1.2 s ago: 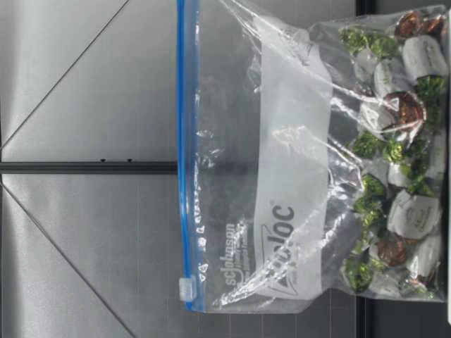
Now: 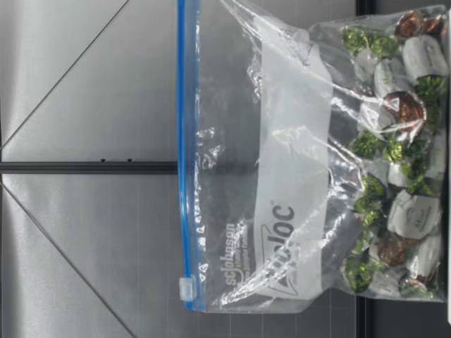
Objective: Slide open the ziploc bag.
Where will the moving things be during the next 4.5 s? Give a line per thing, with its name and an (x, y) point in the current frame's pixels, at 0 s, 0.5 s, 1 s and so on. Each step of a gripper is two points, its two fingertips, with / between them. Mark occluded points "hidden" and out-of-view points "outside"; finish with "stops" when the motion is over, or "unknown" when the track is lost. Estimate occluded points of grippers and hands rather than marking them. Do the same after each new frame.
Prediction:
clear ziploc bag of candies: (309, 158) (309, 158) (309, 158) (309, 158) (309, 158) (310, 154) (313, 149) (309, 149) stops
robot's right gripper: outside outside/(24, 166) (88, 290)/(116, 270) (175, 311)/(193, 287) (188, 311)/(204, 287) (195, 288)/(198, 284) (194, 202)/(196, 201) (181, 216)/(183, 214) (176, 250)/(183, 246) (163, 268)/(182, 253)

